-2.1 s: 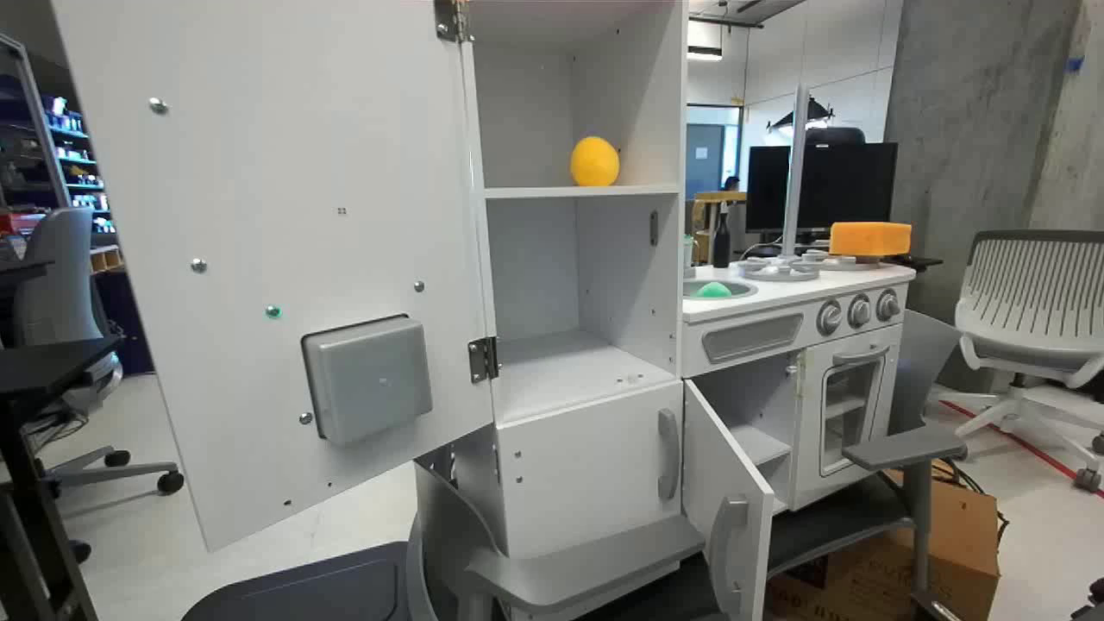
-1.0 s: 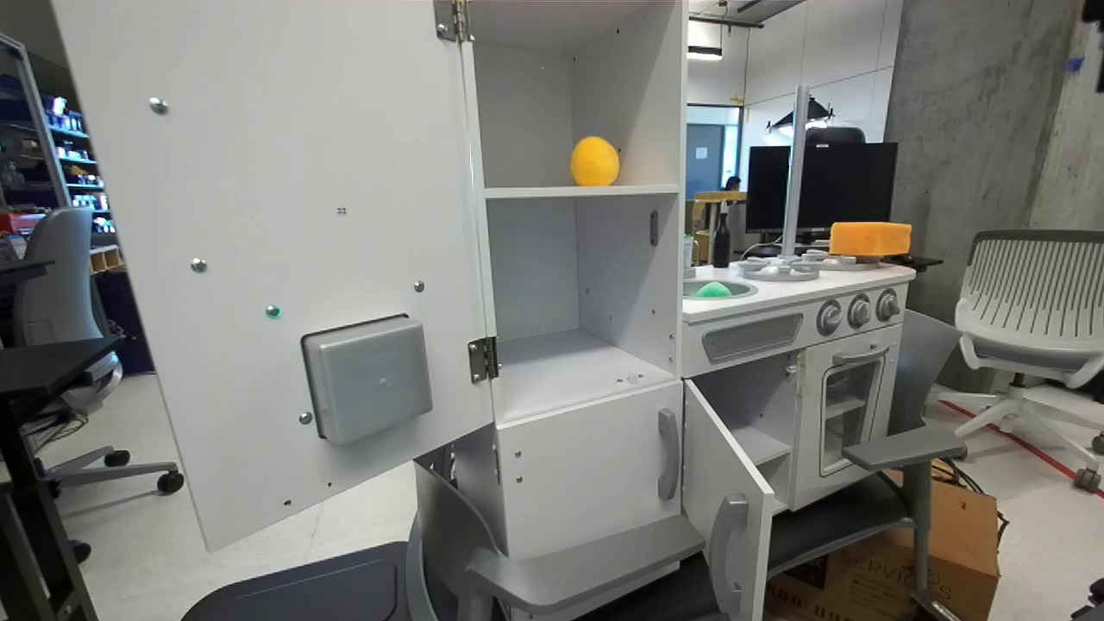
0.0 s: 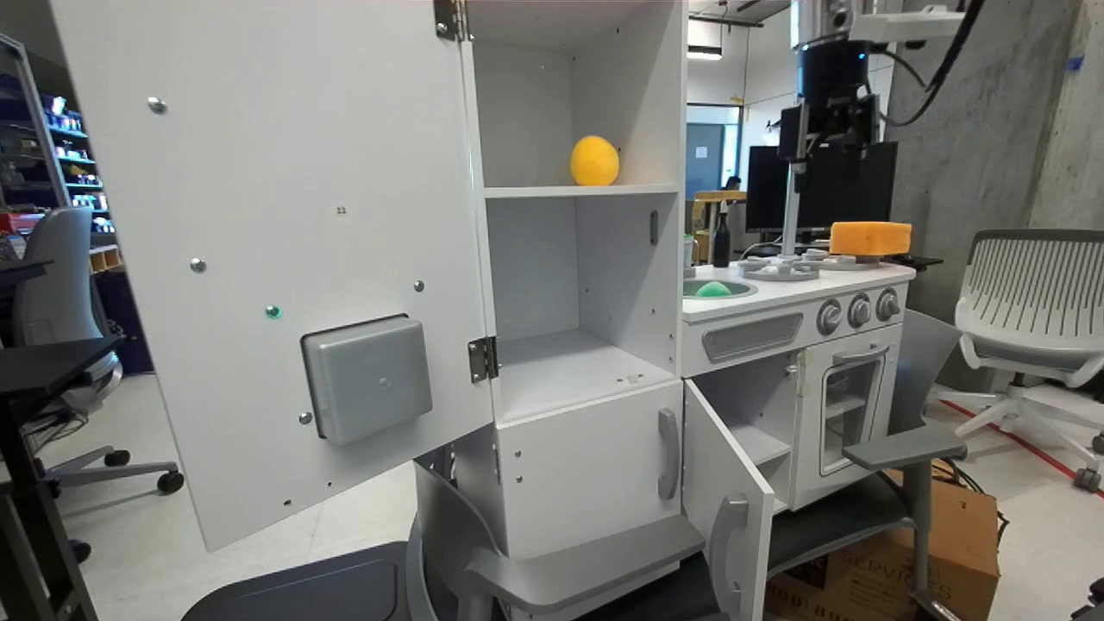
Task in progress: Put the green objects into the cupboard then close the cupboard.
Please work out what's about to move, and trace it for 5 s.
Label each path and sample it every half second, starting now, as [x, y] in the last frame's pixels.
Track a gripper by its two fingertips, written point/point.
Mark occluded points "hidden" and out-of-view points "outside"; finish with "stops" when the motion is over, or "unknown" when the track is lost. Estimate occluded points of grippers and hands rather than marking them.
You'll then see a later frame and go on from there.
light green plush ball: [712, 297] [712, 297] [712, 297] [712, 297] [712, 297] [712, 297] [712, 297] [712, 297] [713, 296] [718, 284] [739, 231]
gripper: [851, 182]/[807, 194] [785, 240]/[749, 253] [755, 270]/[724, 286] [746, 265]/[722, 281] [735, 267]/[728, 280] [735, 286]/[741, 298] [703, 271]/[715, 282] [708, 292]/[723, 304] [715, 304]/[727, 314] [722, 299]/[727, 304] [753, 239]/[758, 241]

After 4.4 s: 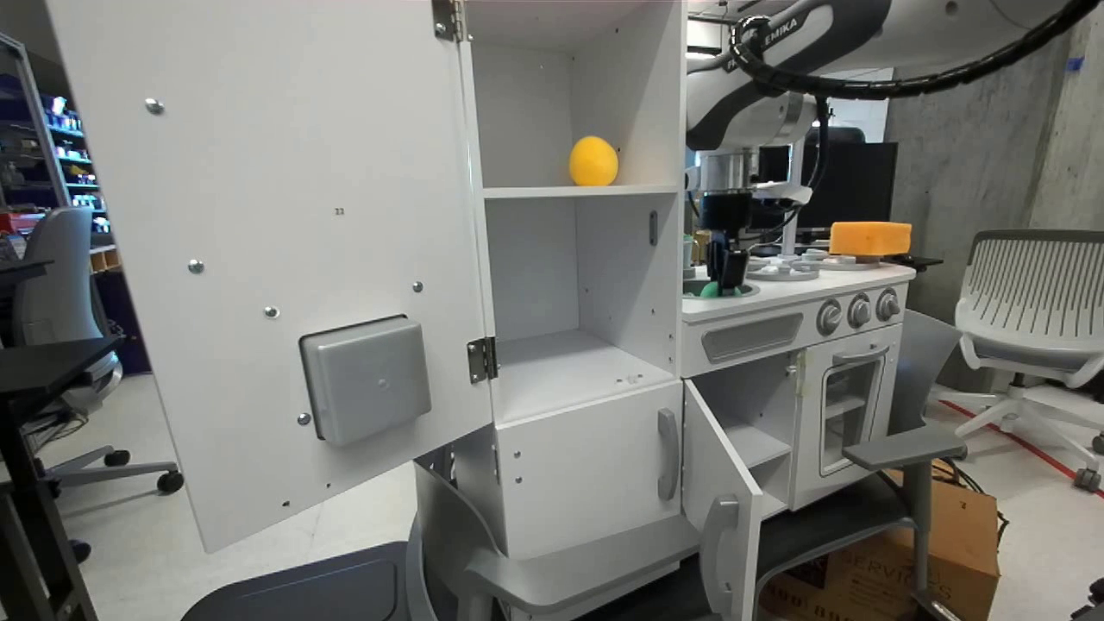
light green plush ball: [714, 295] [735, 241] [748, 191] [721, 160] [712, 134] [690, 64] [687, 9] hidden hidden hidden hidden
gripper: [720, 305]/[726, 310] [747, 253]/[751, 256] [751, 195]/[758, 196] [715, 164]/[723, 164] [713, 141]/[721, 141] [687, 73]/[693, 75] outside outside outside outside outside

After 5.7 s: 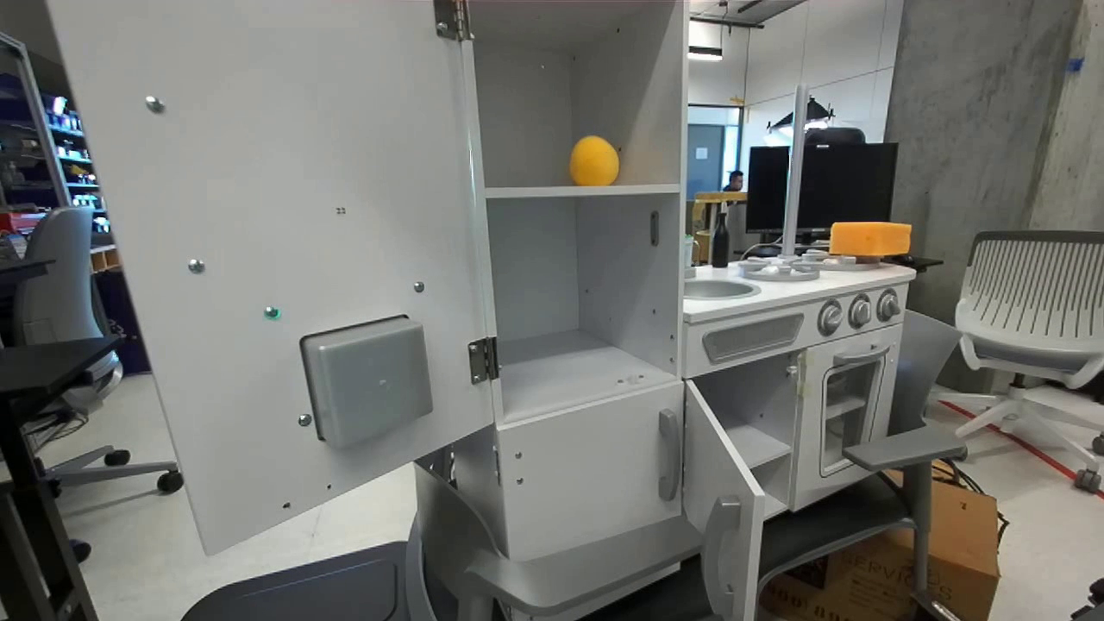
light green plush ball: hidden hidden hidden [992, 199] [844, 128] [695, 58] [618, 45] [580, 128] [561, 145] [546, 156] [562, 162]
gripper: outside [845, 11]/outside [871, 152]/[911, 153] [978, 207]/[1015, 221] [815, 69]/[823, 80] [660, 51]/[652, 62] [622, 42]/[613, 55] [583, 128]/[574, 143] [553, 153]/[544, 167] [553, 140]/[530, 175] [566, 123]/[534, 178]

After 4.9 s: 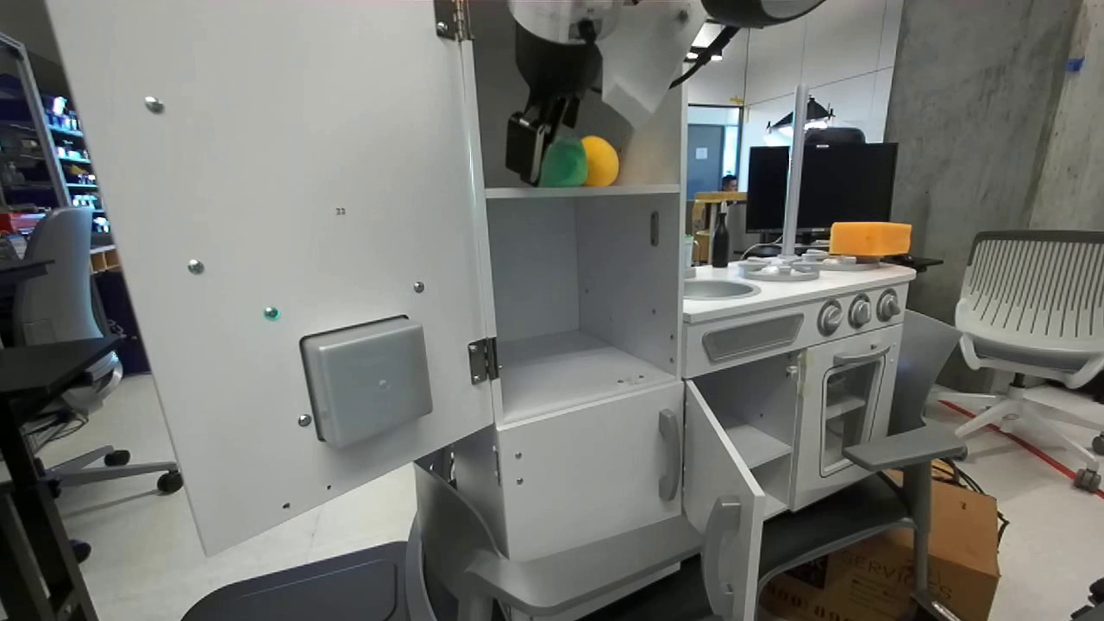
gripper: [564, 124]/[531, 179] [615, 118]/[594, 173] [787, 42]/[793, 82] [913, 23]/[916, 45] [863, 121]/[856, 129] [782, 161]/[785, 166] [781, 169]/[809, 175] [730, 219]/[768, 227] [705, 248]/[746, 259] [706, 278]/[748, 289] [701, 290]/[744, 301]

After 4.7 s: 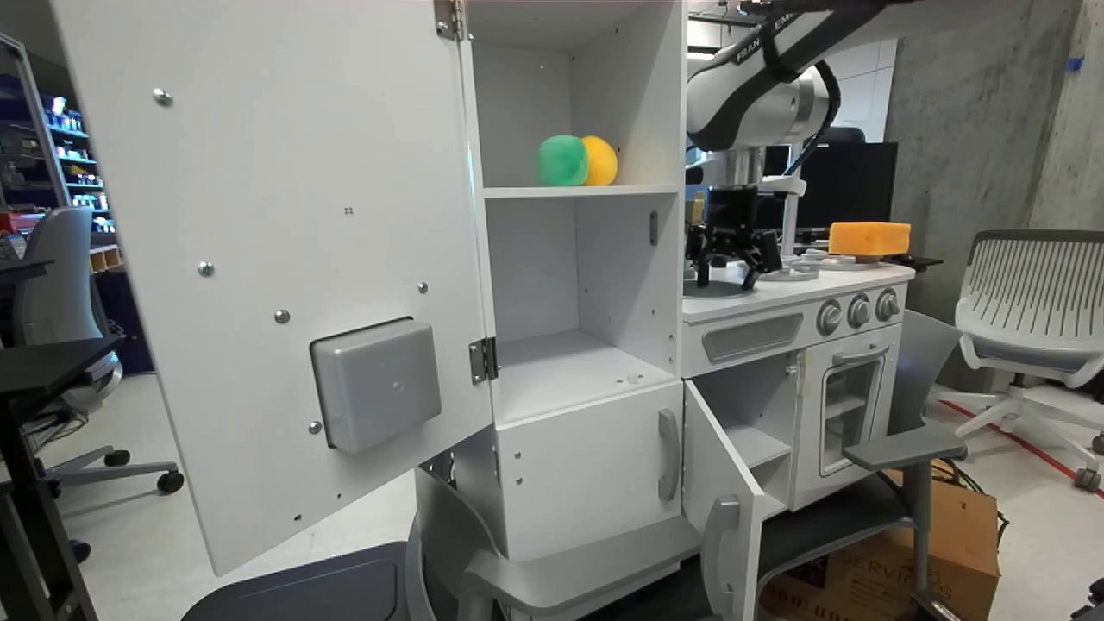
dark green bell pepper: hidden hidden hidden hidden hidden hidden [750, 176] [773, 143] [797, 122] [819, 121] [839, 148]
gripper: [705, 286]/[748, 297] [697, 292]/[739, 302] [697, 289]/[733, 301] [699, 299]/[732, 312] [704, 306]/[724, 315] [707, 286]/[725, 294] [741, 195]/[761, 196] [767, 136]/[798, 129] [779, 121]/[818, 111] [794, 116]/[844, 105] [817, 136]/[886, 127]

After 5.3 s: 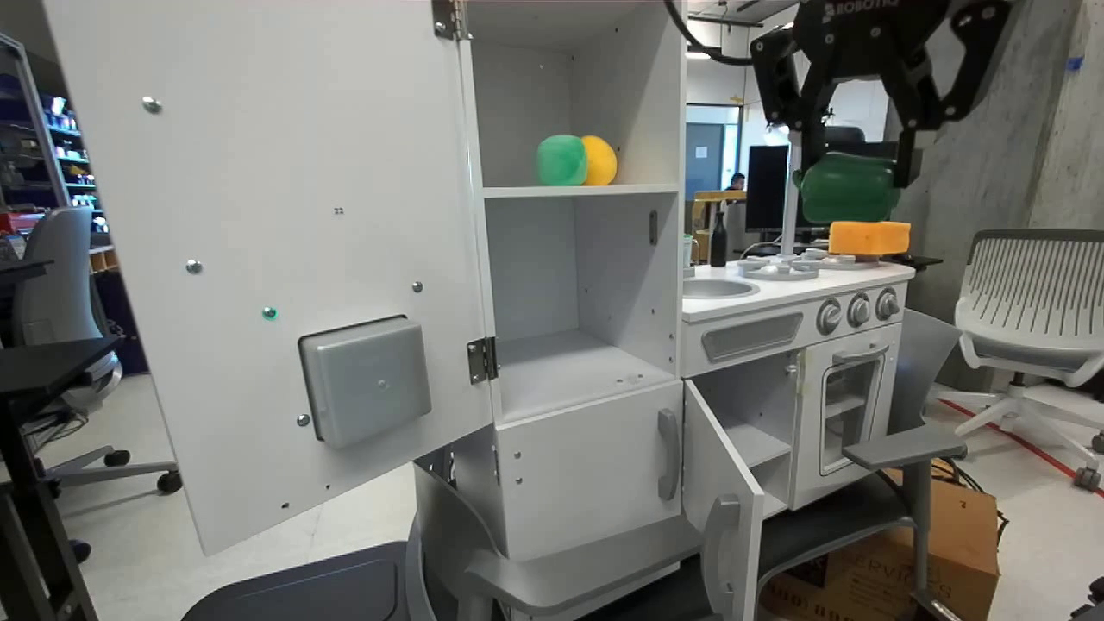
dark green bell pepper: [849, 188] [770, 115] [692, 41] [599, 90] [520, 139] [512, 160] stops
gripper: [816, 179]/[897, 186] [746, 146]/[819, 183] [691, 23]/[720, 65] [610, 69]/[609, 110] [532, 113]/[521, 151] [518, 115]/[498, 168] [519, 115]/[497, 169] [537, 90]/[532, 136] outside outside outside

